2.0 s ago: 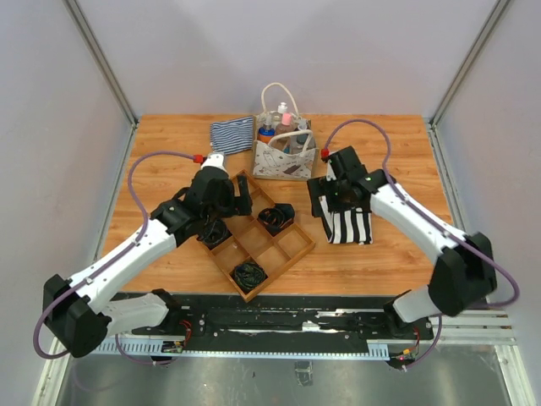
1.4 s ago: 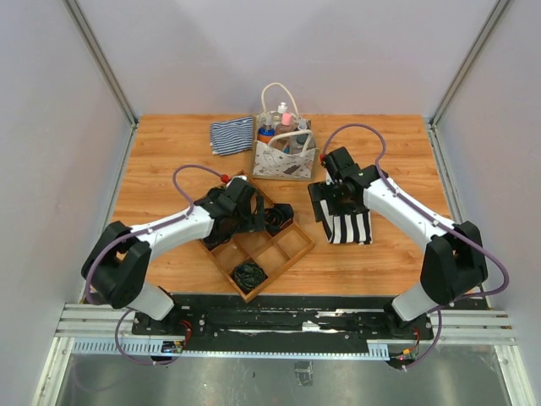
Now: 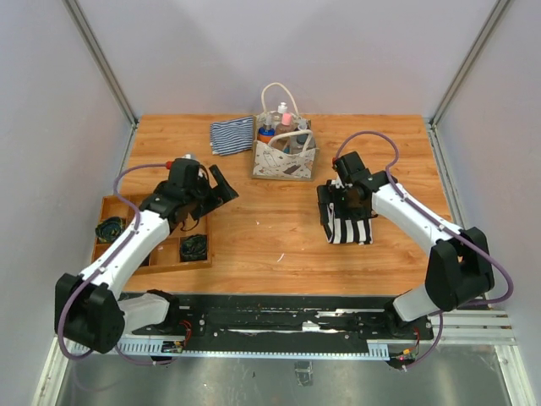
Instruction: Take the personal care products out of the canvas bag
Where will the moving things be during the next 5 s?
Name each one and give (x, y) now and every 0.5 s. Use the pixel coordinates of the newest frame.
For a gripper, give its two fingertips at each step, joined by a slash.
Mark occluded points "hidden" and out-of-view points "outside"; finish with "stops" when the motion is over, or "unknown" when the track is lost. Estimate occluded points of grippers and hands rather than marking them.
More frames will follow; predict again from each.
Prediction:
wooden compartment tray: (155, 233) (150, 233) (144, 233) stops
black and white striped cloth: (347, 215) (347, 214) (347, 214) (381, 218) (402, 220) (409, 220) (431, 219) stops
blue striped cloth: (232, 135) (232, 135) (232, 135) (232, 135) (232, 135) (232, 135) (232, 135) (234, 136) (236, 136) (230, 135) (180, 157)
patterned canvas bag: (285, 149) (285, 149) (285, 149) (285, 149) (285, 149) (285, 149) (285, 149) (285, 149) (285, 149) (284, 148) (278, 162)
clear bottle with pink cap: (284, 137) (284, 137) (284, 137) (284, 137) (284, 137) (284, 137) (284, 137) (285, 137) (285, 136) (284, 136) (275, 146)
clear bottle with white cap: (281, 125) (281, 125) (281, 125) (281, 125) (281, 125) (281, 125) (281, 125) (282, 125) (282, 124) (282, 124) (289, 141)
clear bottle with dark cap: (299, 149) (299, 149) (299, 149) (299, 149) (299, 149) (299, 149) (299, 149) (299, 149) (299, 149) (296, 149) (281, 162)
robot's left gripper: (213, 209)/(236, 194) (223, 232)/(245, 219) (215, 240)/(238, 227) (205, 238)/(229, 225) (202, 238)/(227, 226) (204, 226)/(229, 215) (219, 162)/(243, 151) (228, 141)/(249, 128) (236, 142)/(256, 131) (223, 145)/(239, 128) (162, 168)/(173, 146)
robot's right gripper: (322, 223)/(351, 221) (320, 225)/(349, 224) (331, 225)/(359, 229) (387, 228)/(415, 237) (363, 215)/(393, 220) (355, 215)/(382, 222) (396, 220)/(424, 232) (384, 202)/(414, 213) (330, 186)/(357, 185) (306, 153)/(315, 151) (290, 178)/(290, 177)

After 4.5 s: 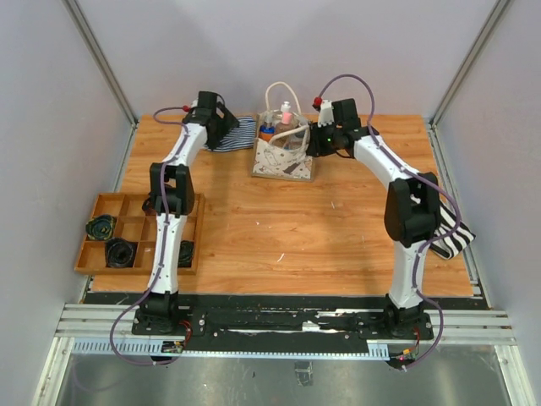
blue striped cloth: (230, 134) (177, 158) (175, 159) (175, 159) (166, 162) (151, 167) (142, 171) (136, 173) stops
patterned canvas bag: (284, 148) (278, 162) (284, 226) (286, 239) stops
clear bottle with pink cap: (284, 136) (275, 146) (281, 211) (283, 225) (284, 227) (286, 228) (286, 229) (281, 226) (280, 226) (281, 225) (289, 217)
clear bottle with white cap: (282, 124) (290, 142) (300, 203) (303, 216) (303, 217) (304, 220) (303, 221) stops
clear bottle with dark cap: (296, 149) (280, 162) (285, 227) (286, 241) (287, 247) (289, 251) stops
orange bottle with blue top: (266, 136) (263, 140) (269, 199) (270, 212) (270, 214) stops
orange bottle with navy pump top: (302, 135) hidden hidden hidden hidden (309, 244) stops
robot's left gripper: (221, 145)/(237, 128) (159, 168)/(171, 147) (150, 176)/(161, 155) (193, 153)/(208, 134) (186, 160)/(200, 140) (156, 171)/(167, 150) (158, 171)/(170, 149) (211, 153)/(233, 136) (224, 179)/(250, 169) (220, 190)/(247, 181) (231, 194)/(259, 190)
robot's right gripper: (307, 153)/(311, 152) (289, 181)/(289, 180) (298, 254)/(299, 254) (304, 257)/(304, 257) (293, 264)/(308, 244) (299, 217)/(314, 202) (287, 216)/(299, 206) (281, 220)/(289, 212) (275, 219)/(287, 209) (275, 210)/(278, 207) (285, 208)/(290, 204)

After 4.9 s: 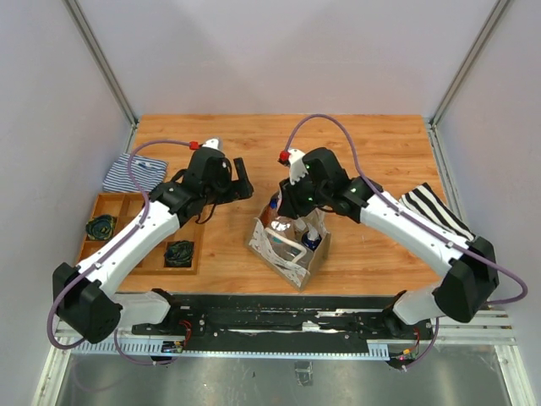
clear bottle with pink cap: (283, 224) (325, 176) (371, 186) (361, 208) (353, 217) stops
clear bottle with white cap: (300, 222) (298, 222) (297, 222) (296, 223) (296, 223) (288, 219) hidden hidden hidden (232, 223) (232, 225)
orange bottle with blue top: (269, 217) (270, 220) (272, 222) (272, 223) hidden (265, 233) stops
orange bottle with navy pump top: (309, 244) (309, 244) (309, 244) (309, 244) (309, 244) (310, 244) hidden hidden hidden (299, 234) (292, 239)
robot's left gripper: (224, 194)/(252, 188) (267, 198)/(294, 205) (289, 202)/(313, 216) (297, 201)/(316, 214) (302, 201)/(316, 207) (296, 202)/(303, 205) (263, 144)/(273, 145) (221, 147)/(232, 146) (224, 183)/(234, 182) (226, 195)/(235, 195) (226, 205)/(235, 204)
robot's right gripper: (281, 211)/(286, 207) (332, 158)/(341, 153) (372, 159)/(381, 157) (364, 181)/(372, 179) (358, 195)/(365, 194) (344, 196)/(367, 190) (312, 218)/(328, 207) (304, 229)/(318, 219) (307, 241)/(322, 232) (310, 239)/(311, 237) (302, 233)/(313, 225)

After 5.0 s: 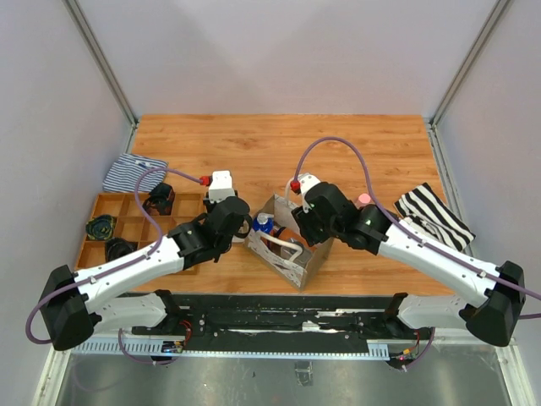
clear bottle with dark cap: (289, 251) (289, 251) hidden hidden (316, 184) (341, 177) (355, 177) (352, 188) stops
robot's left gripper: (226, 205)/(235, 204) (217, 205)/(239, 201) (220, 191)/(245, 186) (235, 191)/(259, 189) (262, 207)/(280, 210) (273, 212)/(288, 215) (259, 219)/(275, 221) (255, 227)/(272, 230) (256, 226)/(280, 230) (262, 222)/(279, 225) (268, 198)/(287, 201)
robot's right gripper: (302, 233)/(312, 225) (294, 227)/(304, 218) (282, 251)/(293, 238) (286, 256)/(294, 246) (294, 198)/(307, 187) (342, 154)/(358, 147) (350, 161)/(365, 157) (343, 177)/(357, 174) (347, 174)/(360, 172) (347, 177)/(360, 176) (346, 163)/(376, 159)

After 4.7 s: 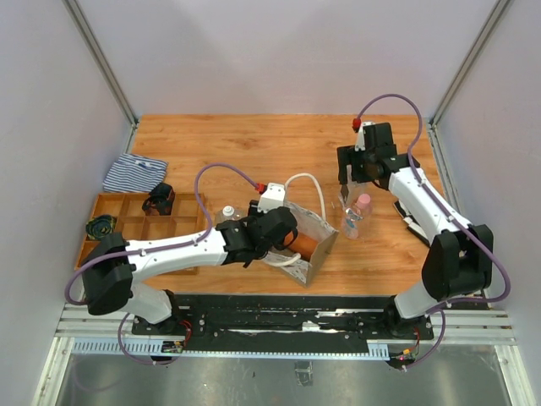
orange bottle with navy pump top: (298, 242) (297, 242) (296, 242) (296, 242) (296, 243) (298, 246) (300, 243) (297, 214) (299, 166) (308, 159) (313, 183)
robot's left gripper: (263, 222)/(280, 225) (260, 177)/(280, 178) (220, 161)/(240, 158) (205, 185)/(221, 180) (208, 194)/(224, 188) (208, 196)/(225, 189) (205, 194)/(226, 186) (204, 192)/(227, 183) (203, 189)/(230, 178) stops
robot's right gripper: (341, 177)/(365, 174) (331, 166)/(359, 156) (284, 215)/(298, 200) (275, 239)/(287, 224) (275, 246)/(286, 231) (273, 247)/(282, 234) (278, 237)/(288, 222) (281, 218)/(293, 203) (293, 150)/(310, 137) (298, 144)/(314, 135) (306, 178)/(321, 172)

